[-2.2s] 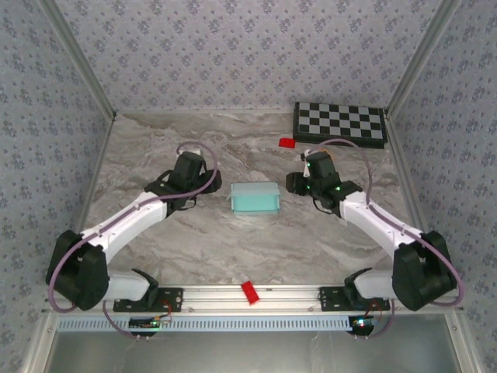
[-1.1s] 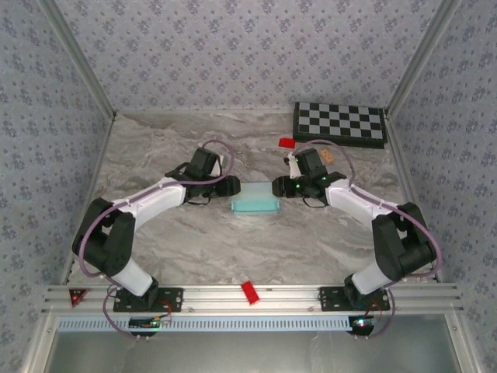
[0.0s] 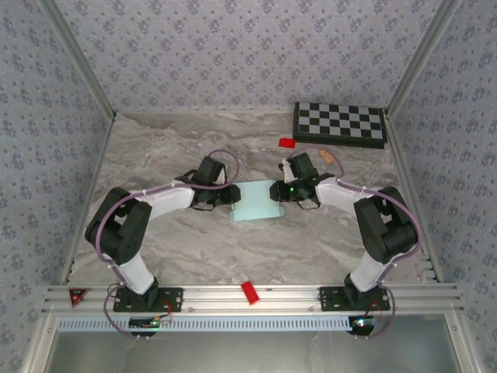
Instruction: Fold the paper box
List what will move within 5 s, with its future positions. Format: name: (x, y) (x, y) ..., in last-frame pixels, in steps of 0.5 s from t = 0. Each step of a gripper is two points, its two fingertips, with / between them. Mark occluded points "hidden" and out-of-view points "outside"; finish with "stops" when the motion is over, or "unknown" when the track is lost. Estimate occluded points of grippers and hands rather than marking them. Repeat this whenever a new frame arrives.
robot's left gripper: (230, 198)/(237, 197) (225, 205)/(233, 203) (228, 214)/(239, 212) (221, 199)/(240, 197) (220, 188)/(240, 193) (227, 191)/(244, 195) (227, 201)/(241, 201) (226, 205)/(240, 204) (228, 198)/(237, 197) (230, 199)/(240, 198) (234, 196)/(245, 195)
robot's right gripper: (273, 194)/(279, 194) (263, 187)/(269, 186) (254, 180)/(261, 177) (265, 169)/(276, 167) (283, 196)/(295, 196) (279, 202)/(291, 204) (270, 199)/(281, 201) (262, 201)/(273, 204) (257, 198)/(266, 201) (257, 197)/(264, 199) (259, 194)/(267, 195)

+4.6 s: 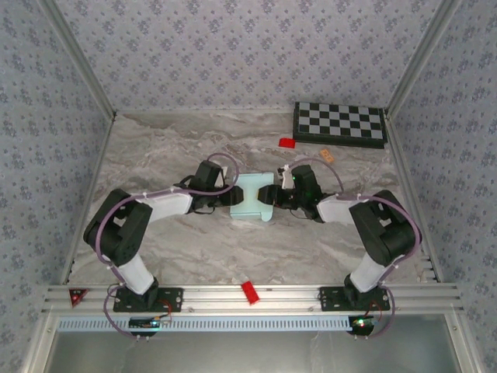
robot's left gripper: (231, 198)/(242, 196) (234, 196)/(245, 195) (233, 195)/(245, 193) (232, 197)/(244, 195) (225, 194)/(238, 191) (225, 191)/(239, 189) (229, 187)/(242, 185) (228, 186)/(242, 184) (222, 179)/(239, 178) (232, 168)/(256, 170) (243, 175)/(267, 182)
robot's right gripper: (257, 195)/(264, 197) (259, 194)/(267, 196) (256, 190)/(265, 191) (247, 185)/(255, 185) (246, 178)/(256, 178) (258, 179)/(268, 181) (253, 186)/(262, 189) (252, 186)/(262, 188) (256, 180)/(267, 182) (281, 177)/(294, 179) (296, 192)/(309, 196)

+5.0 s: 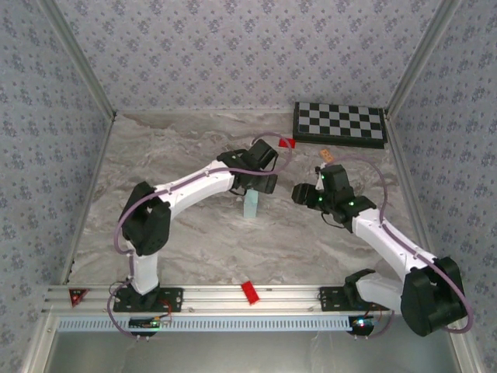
robot's left gripper: (243, 175)/(267, 182) (243, 180)/(260, 186) (242, 182)/(255, 190) (238, 181)/(250, 191) (245, 185)/(251, 198) (249, 187)/(250, 201) (252, 182)/(250, 199) (253, 174)/(252, 199) (245, 143)/(255, 172) (205, 145)/(231, 156) (206, 183)/(222, 185)
robot's right gripper: (296, 192)/(309, 196) (297, 192)/(310, 196) (297, 193)/(310, 197) (297, 193)/(310, 197) (297, 193)/(310, 197) (298, 193)/(311, 197) (300, 194)/(313, 198) (301, 194)/(315, 198) (301, 188)/(316, 190) (294, 182)/(307, 181) (282, 185)/(291, 183)

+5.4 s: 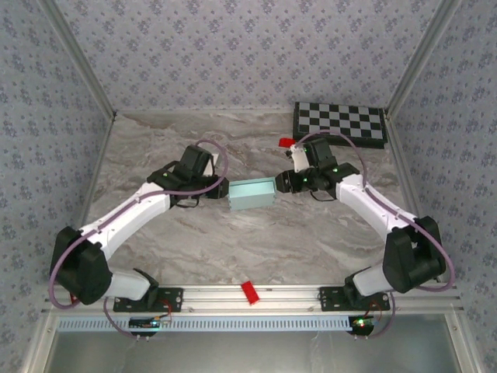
robot's left gripper: (214, 186)/(224, 187) (217, 190)/(226, 191) (222, 190)/(227, 190) (223, 190)/(226, 190) (223, 190)/(227, 190) (225, 189)/(228, 189) (224, 189)/(227, 189) (224, 189)/(227, 190) (223, 190)/(228, 190) (220, 188)/(228, 188) (220, 186)/(225, 186)
robot's right gripper: (277, 184)/(286, 182) (275, 185)/(283, 183) (275, 184)/(281, 183) (273, 183)/(278, 182) stops

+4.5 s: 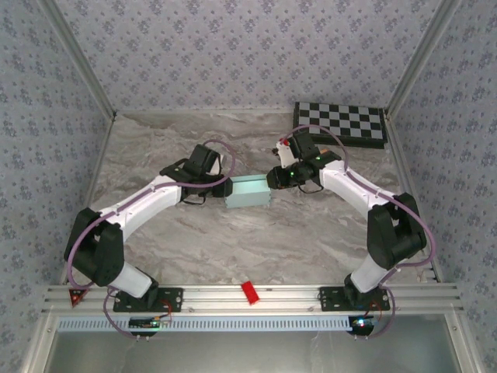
robot's left gripper: (220, 188)/(228, 188) (219, 186)/(225, 186) (221, 186)/(225, 186) (218, 183)/(225, 183) (206, 176)/(219, 177) (216, 175)/(223, 176) (219, 176)/(223, 176) (218, 178)/(223, 179) (218, 182)/(222, 182) stops

